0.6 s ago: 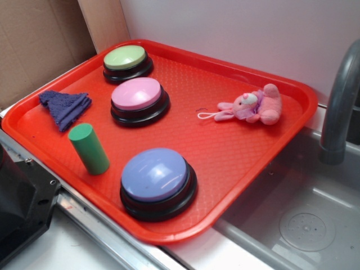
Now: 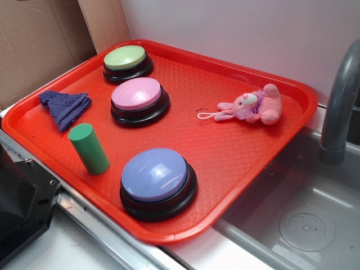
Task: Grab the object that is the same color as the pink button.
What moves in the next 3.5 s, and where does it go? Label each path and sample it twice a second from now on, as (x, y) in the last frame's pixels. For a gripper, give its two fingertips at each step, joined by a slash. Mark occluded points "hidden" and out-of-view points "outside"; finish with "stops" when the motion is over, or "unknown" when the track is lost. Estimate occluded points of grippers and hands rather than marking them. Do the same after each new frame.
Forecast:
pink plush bunny: (253, 107) (253, 107) (253, 107) (253, 109) (254, 111) (254, 113) (219, 58) (134, 10)
robot's right gripper: outside/(39, 2) outside/(158, 26) (238, 52)/(229, 80) (263, 96)/(252, 123) (266, 104)/(256, 135) (254, 115)/(249, 142) (228, 70)/(231, 89) outside/(154, 7)

